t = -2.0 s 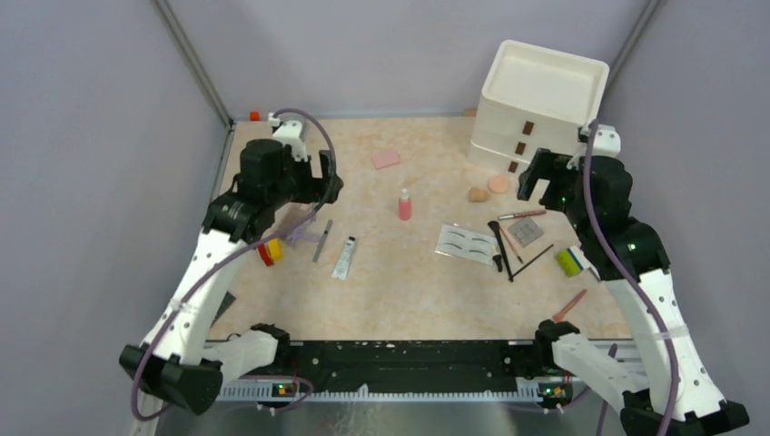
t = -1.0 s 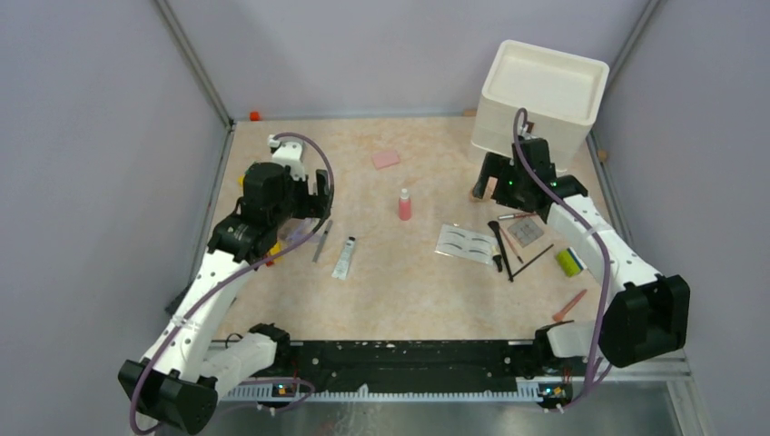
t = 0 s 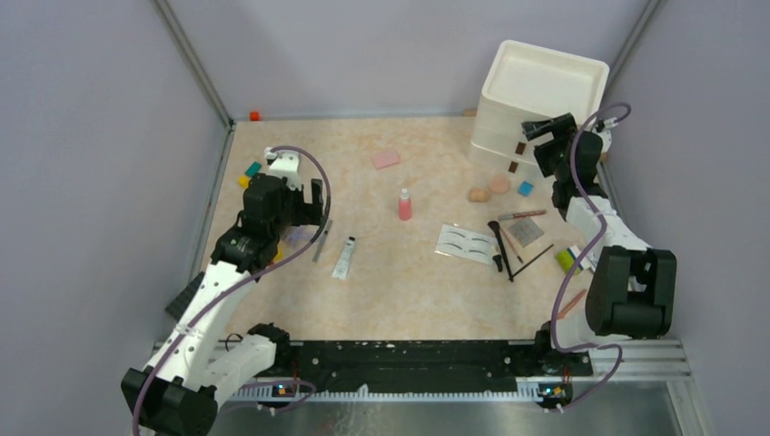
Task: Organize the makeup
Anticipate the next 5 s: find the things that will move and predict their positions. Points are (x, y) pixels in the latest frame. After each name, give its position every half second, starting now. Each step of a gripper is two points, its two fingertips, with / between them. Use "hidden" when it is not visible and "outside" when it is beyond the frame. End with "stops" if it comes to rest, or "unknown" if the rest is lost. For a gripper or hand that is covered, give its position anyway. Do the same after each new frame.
white drawer with brown handle: (531, 123) (531, 123) (531, 123) (531, 123) (531, 123) (531, 123) (531, 123) (529, 126) (526, 131) (525, 135) (525, 138)
robot's right gripper: (525, 124)/(536, 149) (522, 130)/(532, 148) (521, 124)/(531, 141) (518, 127)/(527, 142) (519, 126)/(526, 139) (525, 120)/(532, 131) (530, 127)/(530, 128) (528, 133)/(529, 133) (523, 146)/(523, 146) (519, 155)/(519, 155) (517, 163)/(517, 163)

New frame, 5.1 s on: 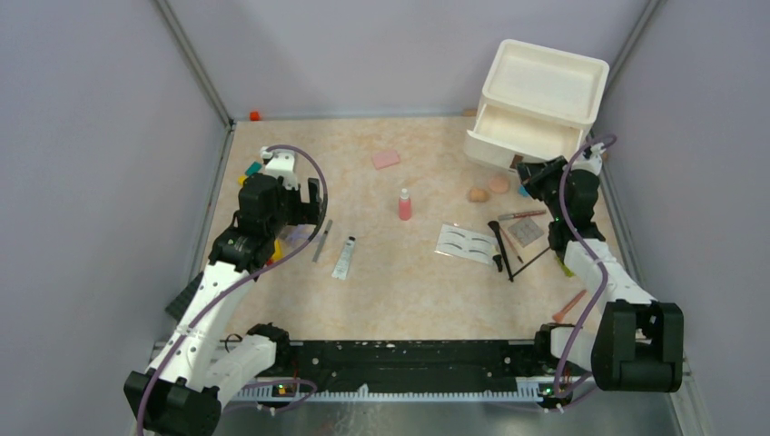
pink spray bottle: (404, 205) (404, 205) (404, 205) (404, 205) (404, 205) (404, 205) (405, 204) (430, 151) (495, 58) (546, 62) (561, 65)
robot's right gripper: (517, 164)/(517, 164) (513, 166)/(513, 167) (504, 174)/(513, 183) (491, 177)/(508, 186) (425, 182)/(448, 177) (396, 198)/(421, 190) (398, 199)/(414, 195) (398, 172)/(407, 169) (517, 27)/(529, 28) (544, 59)/(554, 61) (562, 59)/(571, 62)

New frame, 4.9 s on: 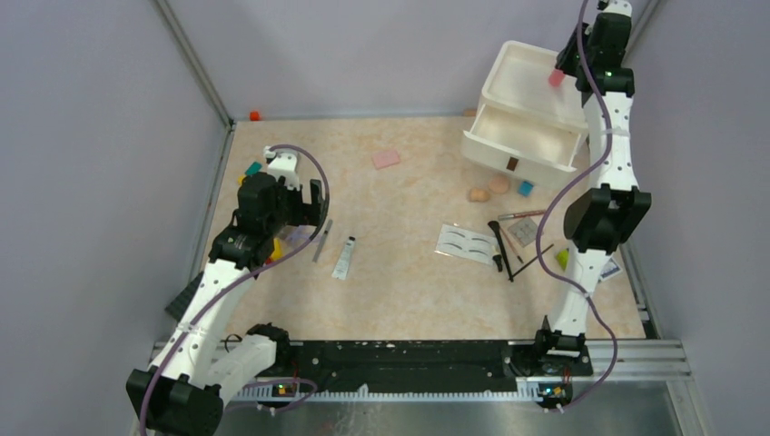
white cosmetic tube: (344, 258) (344, 258) (344, 258) (344, 258) (344, 258) (344, 258) (344, 258) (349, 257) (357, 257) (401, 222) (461, 151)
robot's left gripper: (289, 198)/(324, 202) (290, 198)/(324, 203) (290, 198)/(324, 203) (291, 198)/(326, 203) (275, 195)/(312, 198) (239, 197)/(280, 192) (241, 198)/(282, 192) (243, 198)/(284, 193) stops
robot's right gripper: (561, 58)/(571, 61) (554, 58)/(579, 64) (554, 55)/(588, 63) (536, 24)/(579, 31) (395, 148)/(425, 147) (346, 234)/(371, 232) (338, 247)/(361, 245) (337, 254)/(354, 250) (353, 250)/(360, 248) (386, 223)/(391, 222) (471, 126)/(477, 125)

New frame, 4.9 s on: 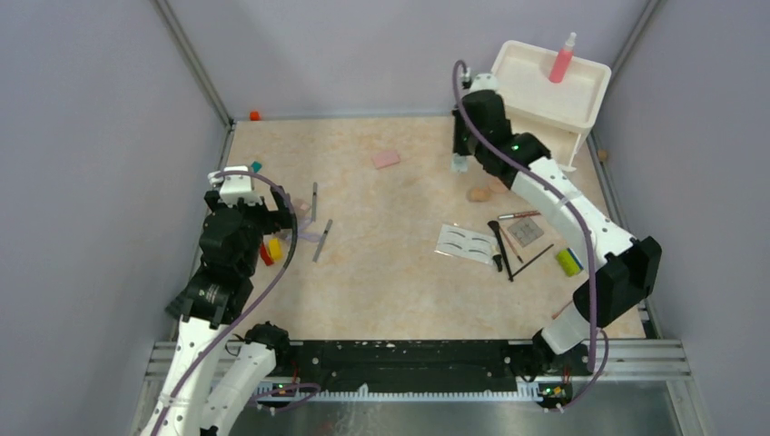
white cosmetic tube: (461, 151) hidden hidden hidden hidden (514, 140) (514, 140) (514, 140) (515, 139) (516, 137) hidden
robot's left gripper: (247, 198)/(287, 194) (249, 196)/(289, 193) (249, 196)/(289, 193) (249, 196)/(290, 193) (251, 195)/(291, 193) (251, 195)/(291, 193) (263, 190)/(301, 187) (281, 179)/(318, 180) stops
robot's right gripper: (455, 137)/(462, 137) (499, 120)/(506, 115) (503, 119)/(514, 102) (495, 111)/(521, 95) (489, 149)/(514, 152) (497, 173)/(522, 182) (501, 170)/(525, 181) (502, 168)/(523, 178) (511, 164)/(519, 168) (517, 163)/(518, 163) (522, 156)/(522, 156)

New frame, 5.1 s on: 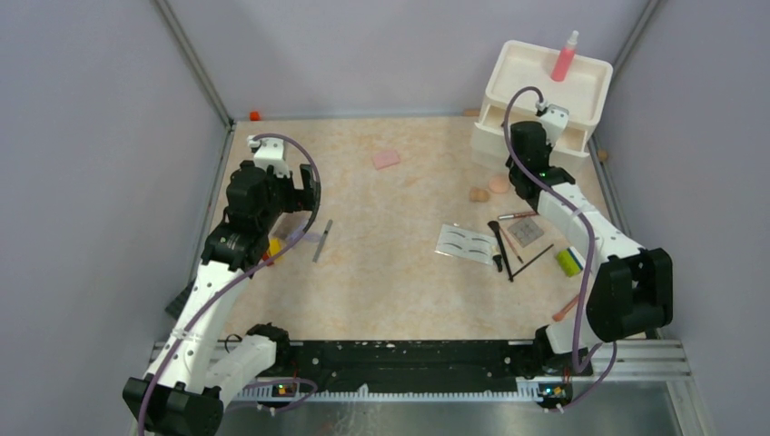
white drawer with brown handle: (532, 134) (535, 128) (538, 123) stops
robot's right gripper: (526, 154)/(527, 154) (533, 143)/(533, 143) (536, 127)/(537, 128) (525, 130)/(543, 134) (522, 142)/(541, 147) (520, 146)/(537, 150) (523, 146)/(537, 150) (527, 146)/(529, 146) (526, 150)/(527, 151) (521, 161)/(522, 161) (518, 174)/(518, 174)

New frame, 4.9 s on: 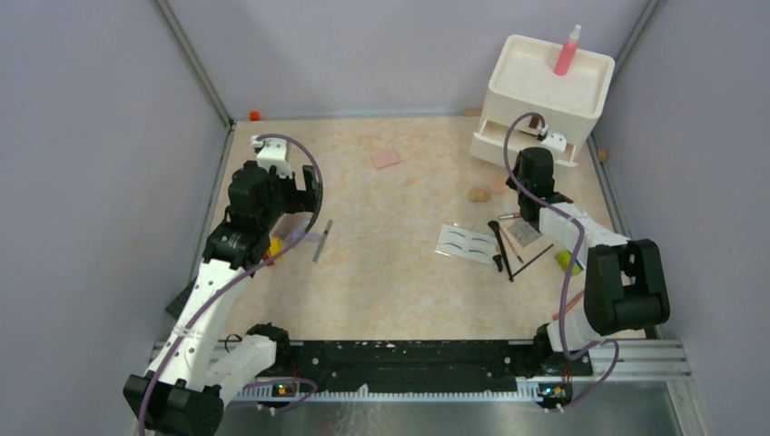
robot's right gripper: (517, 171)/(517, 171) (513, 187)/(513, 187) (512, 199)/(512, 199) (518, 167)/(524, 169) (521, 161)/(533, 165) (512, 169)/(527, 175) (514, 164)/(529, 170) (519, 169)/(520, 170) (519, 171)/(519, 171) (516, 178)/(517, 178) (514, 180)/(515, 180)

